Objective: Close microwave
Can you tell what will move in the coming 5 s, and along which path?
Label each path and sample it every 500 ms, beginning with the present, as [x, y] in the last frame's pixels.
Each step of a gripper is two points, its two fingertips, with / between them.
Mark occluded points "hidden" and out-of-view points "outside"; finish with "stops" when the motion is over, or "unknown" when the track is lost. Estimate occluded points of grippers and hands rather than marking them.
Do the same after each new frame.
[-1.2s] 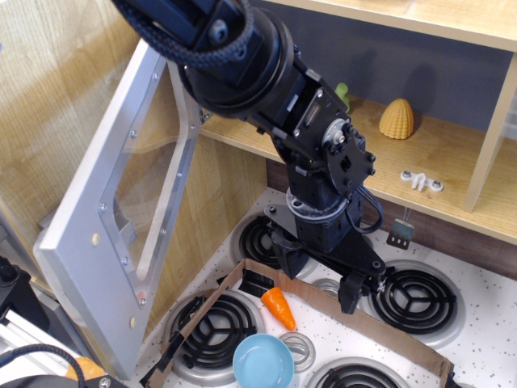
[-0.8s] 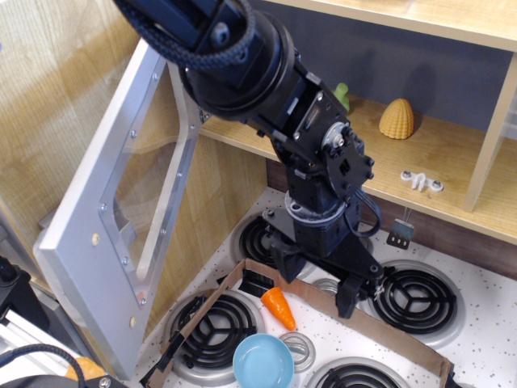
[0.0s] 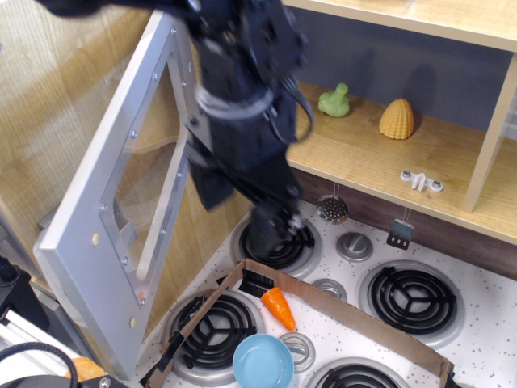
grey microwave door: [129, 200] [129, 200] [129, 200] [129, 200] [131, 201] [139, 202] [170, 201] [232, 188] [284, 166] [312, 143] [335, 119]
black robot gripper: [212, 205]/[263, 251] [159, 141]/[203, 190] [109, 115]/[145, 170] [60, 105]/[91, 163] [24, 120]/[55, 178] [20, 155]/[53, 210] [84, 168]/[119, 220] [174, 169]/[208, 219] [242, 157]/[272, 204] [283, 137]/[311, 181] [316, 118]/[342, 159]

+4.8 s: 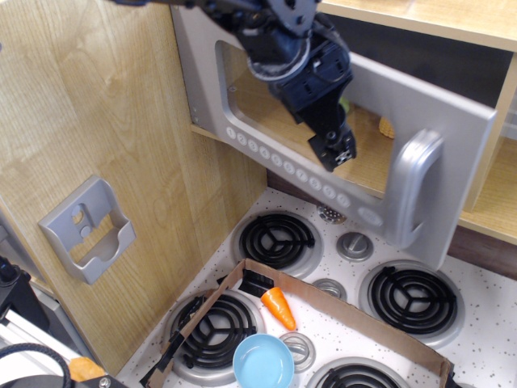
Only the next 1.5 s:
grey microwave door: [330, 129] [340, 107] [342, 99] [343, 97]
black robot gripper: [307, 125]/[334, 167] [326, 110]/[352, 151] [334, 108]/[360, 150] [336, 106]/[362, 147]

